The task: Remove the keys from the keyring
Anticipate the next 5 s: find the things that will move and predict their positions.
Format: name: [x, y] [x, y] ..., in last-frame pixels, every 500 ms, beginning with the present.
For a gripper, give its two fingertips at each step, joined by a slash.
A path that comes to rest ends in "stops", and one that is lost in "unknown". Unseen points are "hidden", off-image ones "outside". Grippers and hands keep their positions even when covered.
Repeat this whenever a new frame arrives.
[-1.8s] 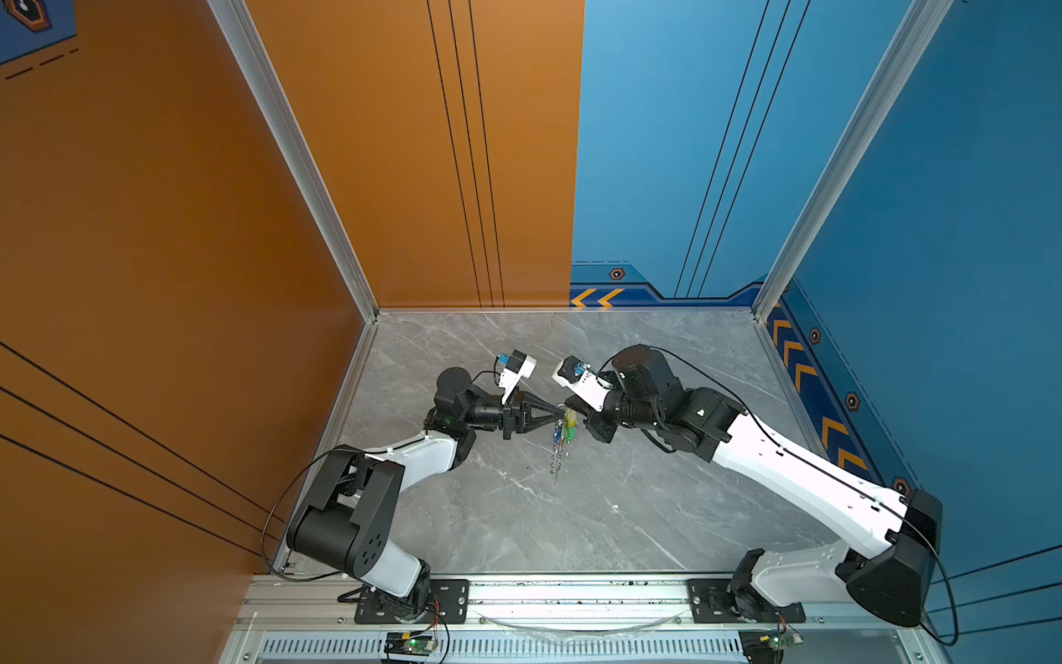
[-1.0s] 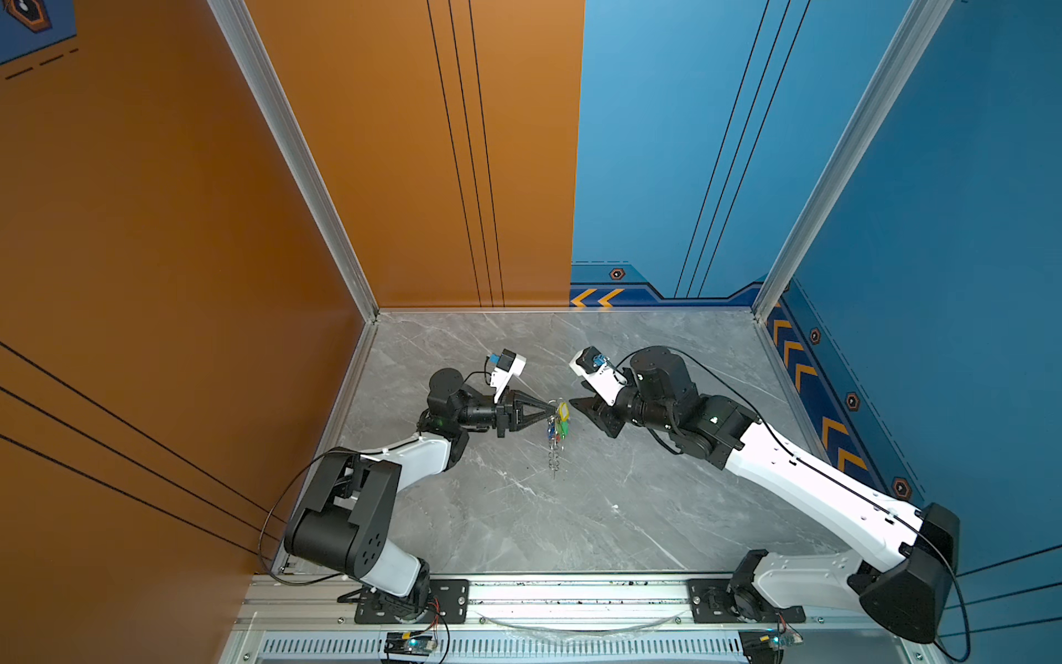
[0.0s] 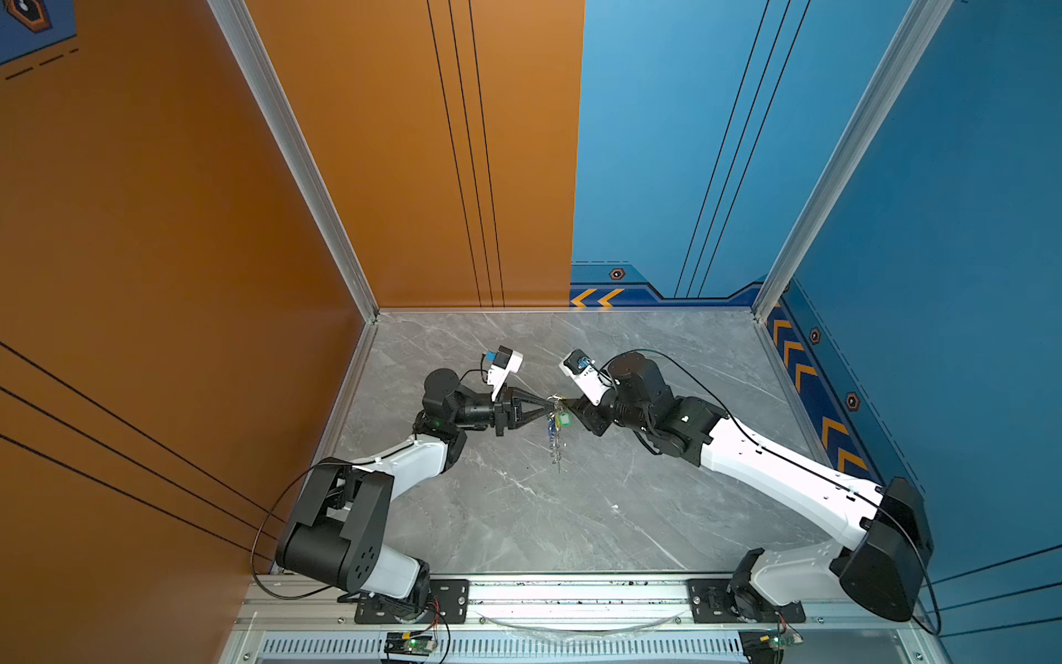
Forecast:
robot's right gripper: [564, 402]/[580, 384] [569, 395]/[585, 377] [562, 414]/[578, 392] [563, 406]/[580, 386] [560, 402]/[577, 383] [558, 409]/[573, 389] [558, 403]/[567, 390] [558, 396]/[564, 387] [559, 397]/[560, 397] stops

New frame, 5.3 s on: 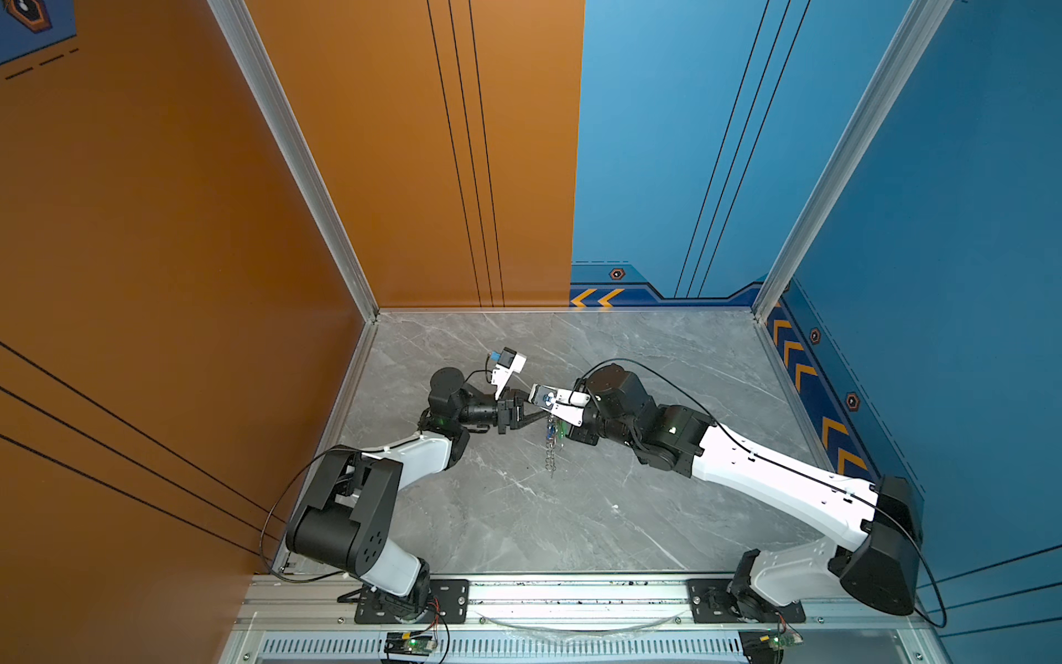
robot's right gripper: [555, 401]/[555, 400] [549, 398]/[549, 397] [550, 395]/[550, 395] [553, 390]/[553, 389] [549, 387]/[550, 386] [529, 380]/[529, 380] [561, 363]/[564, 357] [583, 383]/[590, 374] [561, 412]/[567, 404] [557, 409]/[561, 402] [556, 408]/[558, 404]

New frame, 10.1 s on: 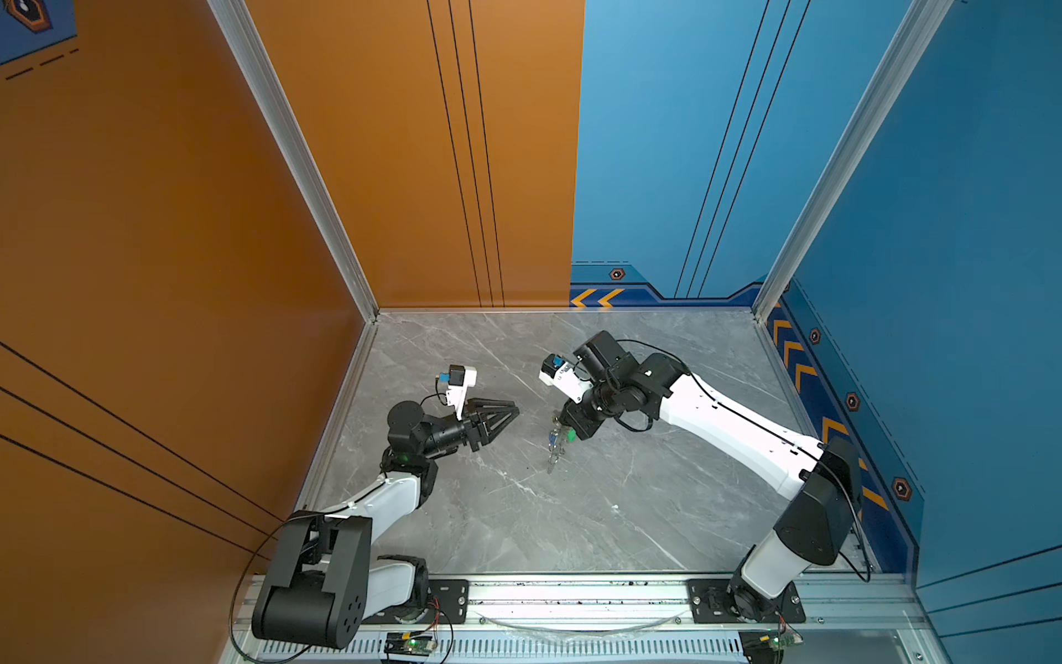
large metal keyring with coloured keys: [558, 442] [571, 447] [576, 459] [573, 470] [567, 471] [564, 468] [562, 462] [564, 452] [558, 422] [577, 410] [647, 414]
key with yellow tag: [558, 422] [560, 426] [560, 438] [559, 446] [560, 446] [561, 444] [559, 440] [557, 432] [550, 460] [538, 475] [534, 475]
robot's left gripper: [514, 405]/[518, 411] [541, 414]/[544, 427] [543, 412]/[548, 439] [552, 424]/[554, 440] [557, 430]/[558, 438] [558, 435]/[558, 435] [556, 429]/[556, 430] [552, 421]/[553, 426] [553, 424]/[553, 426] [543, 419]/[545, 425] [515, 409]/[521, 415]
robot's right gripper: [562, 420]/[563, 420] [573, 426]/[573, 426] [572, 435]/[572, 434] [566, 435]/[567, 435] [565, 436]/[565, 435] [566, 434]/[567, 433] [563, 427]/[563, 427] [555, 413]/[556, 413] [561, 382]/[561, 382] [584, 369]/[585, 368] [656, 374]/[656, 374]

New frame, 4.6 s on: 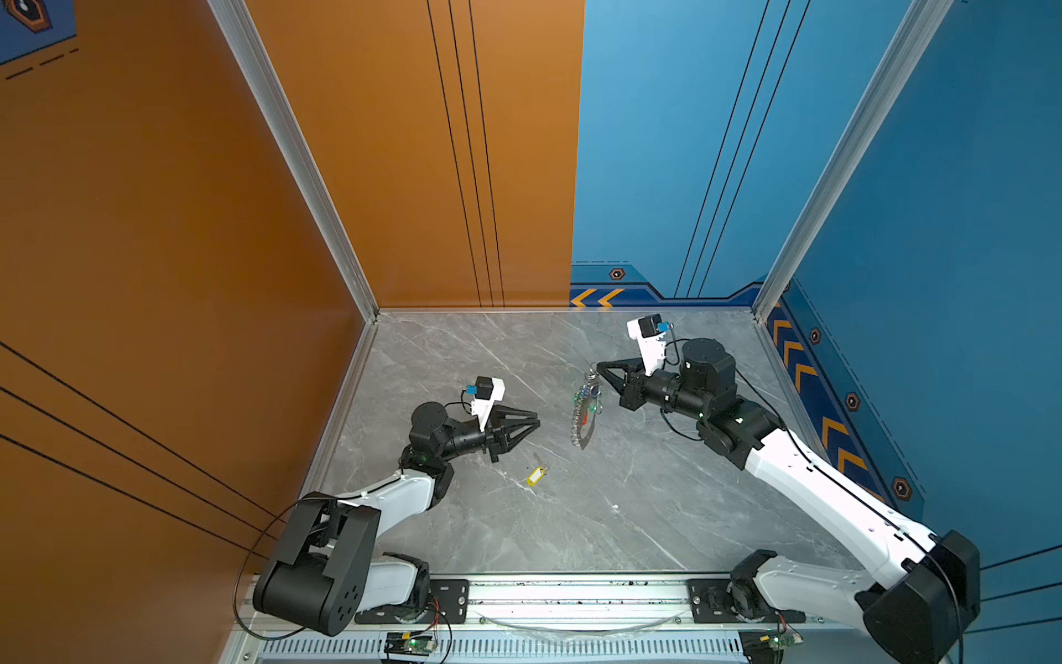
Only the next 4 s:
large metal keyring with coloured keys: [586, 410] [669, 415] [634, 425] [616, 412] stops
robot's left gripper: [536, 416]/[538, 422] [510, 408]/[517, 413] [489, 412]/[501, 418] [469, 420]/[492, 428] [433, 420]/[472, 420] [405, 413]/[446, 407] [402, 413]/[441, 406] [413, 404]/[451, 401] [413, 403]/[451, 401]
robot's right gripper: [598, 367]/[599, 367] [663, 379]/[663, 379] [629, 386]/[629, 386] [599, 374]/[613, 373] [648, 363]/[667, 362] [716, 384]/[751, 394] [713, 402]/[755, 414] [703, 396]/[745, 405] [697, 394]/[740, 402]

